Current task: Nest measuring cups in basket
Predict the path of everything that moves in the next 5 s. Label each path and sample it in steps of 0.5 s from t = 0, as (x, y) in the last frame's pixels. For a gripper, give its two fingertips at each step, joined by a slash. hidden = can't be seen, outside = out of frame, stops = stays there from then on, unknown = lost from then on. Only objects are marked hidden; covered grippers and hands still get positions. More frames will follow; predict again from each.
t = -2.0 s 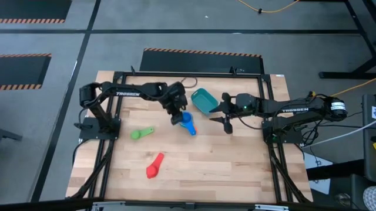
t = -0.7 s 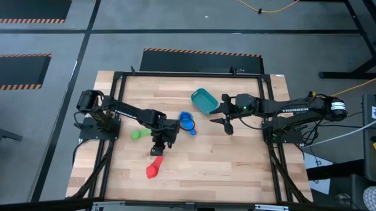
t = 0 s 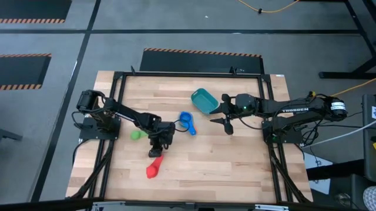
red measuring cup: (154, 166) (154, 167) (154, 170) (168, 164) (175, 144) hidden hidden (186, 117) stops
robot's left gripper: (161, 153)/(161, 156) (162, 155)/(161, 157) (162, 157)/(162, 157) (173, 152)/(173, 153) (180, 137)/(180, 137) (185, 113)/(185, 113) (186, 105)/(186, 105) (188, 106)/(188, 106) stops

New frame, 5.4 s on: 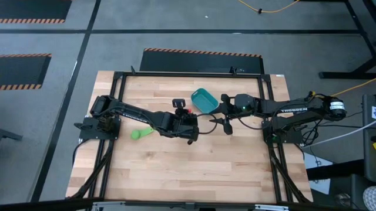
robot's left gripper: (188, 109)/(188, 110) (189, 118)/(189, 119) (188, 123)/(188, 128) (176, 121)/(176, 126) (182, 133)/(182, 137) (188, 130)/(188, 134) (187, 128)/(186, 132) (165, 109)/(165, 113) (161, 103)/(160, 107) (158, 115)/(157, 117) (156, 124)/(154, 127)
robot's right gripper: (210, 121)/(209, 114) (210, 121)/(209, 114) (210, 121)/(209, 114) (209, 124)/(209, 117) (204, 126)/(205, 119) (198, 125)/(199, 119) stops

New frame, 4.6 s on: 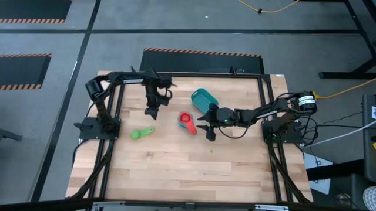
green measuring cup: (142, 133) (142, 133) (142, 133) (143, 133) (144, 133) (145, 133) (168, 114) hidden hidden hidden hidden
robot's left gripper: (156, 118)/(156, 120) (155, 125)/(154, 127) (152, 130)/(151, 132) (152, 130)/(151, 132) (151, 131)/(151, 132) (153, 130)/(153, 130) (176, 116)/(176, 116) (197, 106)/(197, 106) (196, 113)/(196, 113) stops
robot's right gripper: (197, 126)/(198, 120) (197, 126)/(198, 120) (197, 126)/(198, 120) (197, 126)/(198, 120) (197, 126)/(198, 120) (197, 126)/(198, 120) (200, 130)/(200, 123) (211, 119)/(211, 113) (211, 116)/(211, 110) (209, 121)/(209, 114) (209, 123)/(209, 117)

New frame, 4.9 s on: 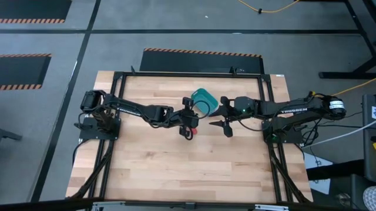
robot's left gripper: (198, 114)/(198, 114) (198, 114)/(198, 115) (199, 117)/(198, 119) (198, 121)/(198, 123) (188, 134)/(188, 134) (187, 128)/(187, 128) (189, 123)/(189, 123) (186, 127)/(186, 127) (182, 129)/(182, 129) (186, 129)/(186, 129) (180, 127)/(180, 127)
robot's right gripper: (209, 124)/(209, 117) (209, 123)/(209, 117) (206, 127)/(205, 120) (205, 126)/(205, 119) (201, 115)/(203, 109) (199, 116)/(201, 110) (199, 124)/(199, 117) (198, 126)/(198, 120) (197, 122)/(198, 115) (193, 128)/(193, 121) (195, 127)/(195, 120)

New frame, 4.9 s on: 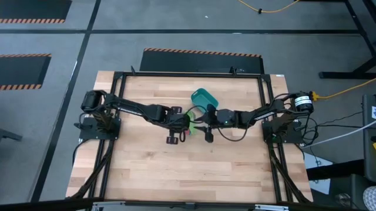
robot's left gripper: (181, 127)/(181, 128) (183, 128)/(183, 128) (186, 126)/(186, 126) (179, 124)/(179, 124) (185, 125)/(185, 125) (184, 124)/(184, 124) (170, 116)/(170, 116) (154, 110)/(154, 110) (154, 108)/(154, 113) stops

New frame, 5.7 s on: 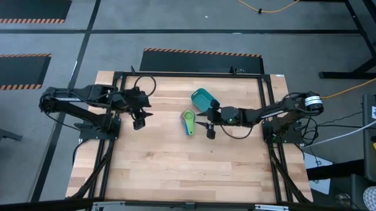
robot's left gripper: (151, 107)/(153, 114) (163, 122)/(165, 126) (164, 125)/(167, 126) (173, 126)/(175, 126) (182, 128)/(184, 128) (189, 128)/(191, 128) (189, 128)/(191, 128) stops
robot's right gripper: (196, 122)/(197, 115) (203, 119)/(204, 112) (204, 120)/(205, 113) (204, 120)/(205, 113) (204, 120)/(205, 113) (204, 120)/(205, 113) (204, 124)/(205, 117) (201, 127)/(202, 120) (198, 129)/(199, 123) stops

